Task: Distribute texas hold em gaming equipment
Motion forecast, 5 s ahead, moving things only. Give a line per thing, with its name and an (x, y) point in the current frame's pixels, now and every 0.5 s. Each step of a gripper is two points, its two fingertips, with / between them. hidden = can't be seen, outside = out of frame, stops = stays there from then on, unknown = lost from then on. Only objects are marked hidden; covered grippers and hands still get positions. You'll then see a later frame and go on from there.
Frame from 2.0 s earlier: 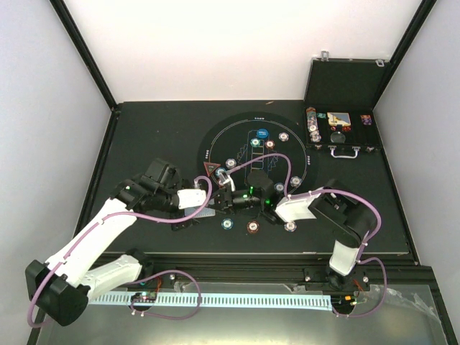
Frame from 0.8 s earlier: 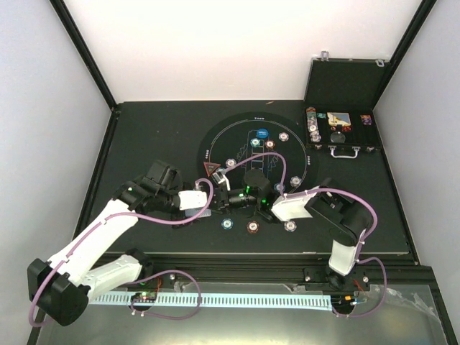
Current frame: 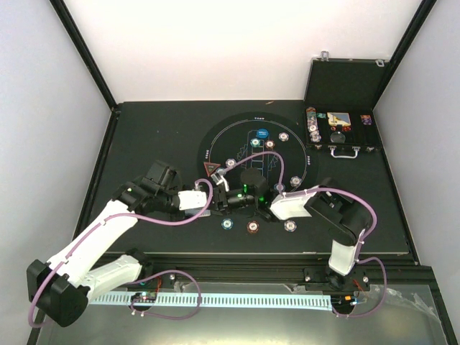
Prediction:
blue-backed playing card: (198, 208) (198, 208) (200, 207) (202, 206) (202, 206) (202, 206) (201, 205) (221, 180) (215, 152) (205, 150) (199, 156)
right gripper: (200, 201)/(201, 208) (201, 202)/(202, 208) (205, 201)/(206, 206) (210, 200)/(212, 205) (212, 198)/(214, 204) (213, 198)/(215, 204) (211, 201)/(212, 203) (228, 179)/(228, 181) (220, 151)/(220, 153) (210, 147)/(211, 150) (211, 144)/(213, 153)

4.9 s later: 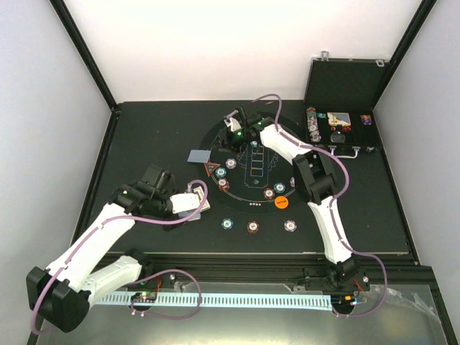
blue-backed playing card: (188, 211) (190, 209) (190, 208) (190, 208) (190, 208) (193, 207) (197, 205) (199, 205) (199, 205) (209, 189) (237, 146)
right gripper: (211, 141)/(213, 149) (206, 165)/(208, 174) (203, 188)/(207, 197) (200, 194)/(204, 203) (198, 200)/(201, 209) (198, 202)/(200, 209) (200, 204)/(201, 207) (203, 203)/(204, 206) (205, 203)/(206, 206) (216, 186)/(217, 188) (242, 146)/(243, 148)

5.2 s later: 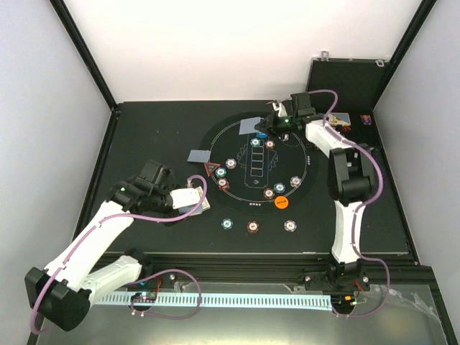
blue-backed playing card: (250, 126) (258, 125) (260, 127) stops
blue-backed playing card: (190, 206) (190, 207) (190, 207) (191, 208) (192, 208) (192, 208) (191, 208) (198, 208) (207, 205) (229, 195) (263, 188)
right gripper: (254, 127)/(255, 129) (261, 124)/(262, 126) (244, 148)/(246, 153) (220, 178)/(223, 188) (206, 191)/(209, 203) (200, 197)/(203, 206) (197, 202)/(200, 208) (200, 203)/(202, 206) (207, 200)/(207, 202) (227, 189)/(228, 191) (263, 183)/(264, 185)

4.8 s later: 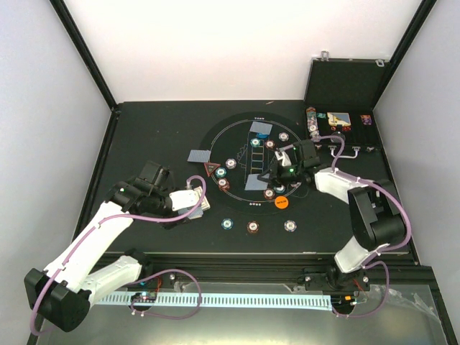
blue-backed playing card: (257, 182) (274, 198) (278, 201) (278, 205) stops
blue-backed playing card: (190, 208) (190, 208) (191, 208) (191, 207) (192, 206) (192, 206) (200, 205) (209, 201) (219, 194) (204, 165) (198, 162)
right gripper: (257, 177)/(258, 179) (274, 193)/(275, 196) (263, 191)/(264, 196) (238, 187)/(240, 196) (209, 192)/(212, 203) (198, 201)/(200, 207) (199, 202)/(201, 205) (206, 198)/(207, 200) (215, 191)/(216, 194) (200, 162)/(201, 164) (199, 154)/(200, 157)

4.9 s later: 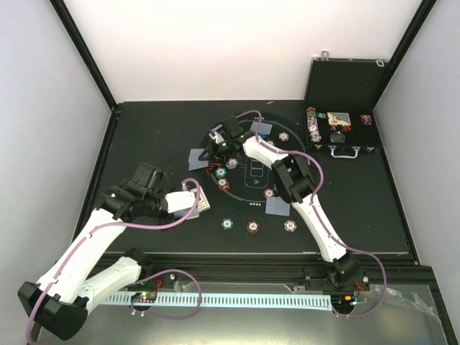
blue-backed playing card: (186, 209) (186, 209) (187, 209) (188, 208) (191, 208) (196, 207) (201, 206) (213, 197) (244, 140) (256, 129) (259, 131)
right gripper: (198, 158)/(199, 160) (201, 142)/(204, 150) (212, 146)/(215, 155) (203, 180)/(206, 192) (197, 195)/(201, 205) (198, 198)/(201, 204) (200, 202)/(201, 204) (210, 194)/(211, 196) (242, 137)/(243, 139) (255, 124)/(255, 127) (246, 140)/(248, 144)

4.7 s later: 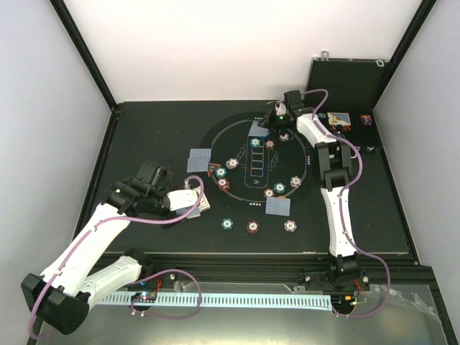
blue-backed playing card: (188, 208) (188, 208) (188, 208) (188, 208) (188, 208) (191, 208) (198, 208) (210, 202) (242, 190) (268, 197) (269, 206)
right gripper: (257, 124)/(258, 127) (239, 150)/(241, 156) (221, 175)/(224, 185) (211, 186)/(214, 195) (202, 197)/(204, 204) (197, 204)/(199, 209) (202, 204)/(203, 206) (214, 198)/(215, 201) (248, 187)/(249, 189) (272, 194)/(273, 196) (255, 190)/(256, 195)

